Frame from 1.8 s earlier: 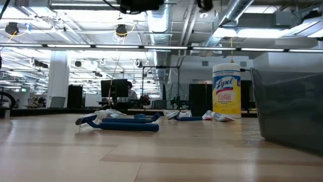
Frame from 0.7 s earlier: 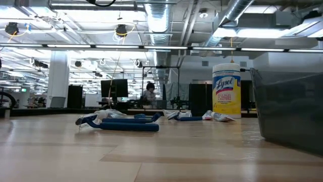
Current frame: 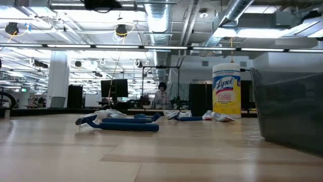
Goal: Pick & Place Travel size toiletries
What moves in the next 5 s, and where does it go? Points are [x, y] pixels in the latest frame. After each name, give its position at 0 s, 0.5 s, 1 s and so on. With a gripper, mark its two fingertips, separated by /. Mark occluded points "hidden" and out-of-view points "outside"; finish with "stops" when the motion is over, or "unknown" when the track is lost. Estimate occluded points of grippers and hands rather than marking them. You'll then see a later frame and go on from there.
blue disposable razor: [132, 119] [132, 119] [132, 119] [132, 119] [134, 80] hidden hidden hidden hidden hidden hidden
robot's left gripper: [123, 7]/outside [120, 64]/[120, 57] [131, 111]/[131, 110] [127, 128]/[127, 129] [136, 94]/[136, 94] outside outside [128, 19]/[127, 14] [111, 92]/[92, 81] [144, 104]/[130, 99] [144, 135]/[134, 138]
robot's right gripper: outside outside outside outside [308, 40]/[320, 46] outside/[212, 10] outside outside outside outside outside

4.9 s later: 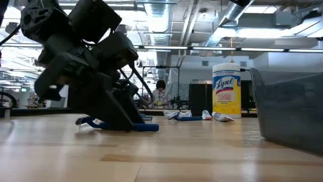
blue disposable razor: [118, 125] [122, 100] [126, 75] hidden hidden hidden hidden hidden hidden hidden hidden
robot's left gripper: [143, 130]/[132, 132] [137, 147]/[136, 147] [143, 102]/[142, 102] [153, 9]/[153, 8] outside outside outside outside outside outside outside

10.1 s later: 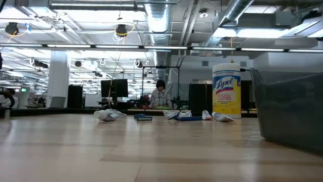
robot's right gripper: outside outside outside [289, 71]/[308, 69] [271, 98]/[286, 97] [274, 114]/[289, 113] [277, 124]/[288, 123] [282, 123]/[283, 123] [296, 114]/[296, 114] [292, 104]/[292, 104] [273, 103]/[287, 101]

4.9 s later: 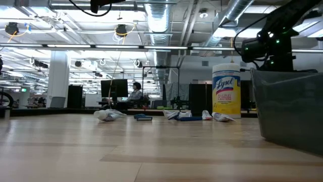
robot's left gripper: outside [137, 13]/outside [141, 16]/[144, 2] [141, 16]/[144, 2] [141, 16]/[144, 2] [141, 15]/[144, 2] [141, 15]/[144, 2] [141, 15]/[144, 1] [141, 14]/[144, 0] [141, 13]/outside [142, 11]/outside
robot's right gripper: [279, 104]/[290, 102] [261, 88]/[274, 88] [260, 106]/[276, 106] [263, 118]/[277, 117] [263, 121]/[271, 120] [266, 121]/[266, 121] [257, 111]/[258, 111] [252, 88]/[253, 88] [281, 63]/[281, 64] outside outside

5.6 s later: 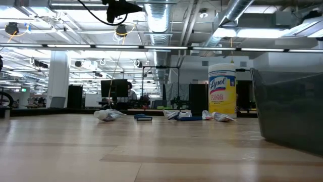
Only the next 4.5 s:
robot's left gripper: [142, 10]/outside [144, 11]/outside [155, 67]/[161, 59] [138, 93]/[147, 88] [143, 106]/[144, 106] [144, 115]/[141, 117] [156, 106]/[153, 105] [159, 107]/[155, 106] [144, 121]/[137, 122] [140, 123]/[139, 123]

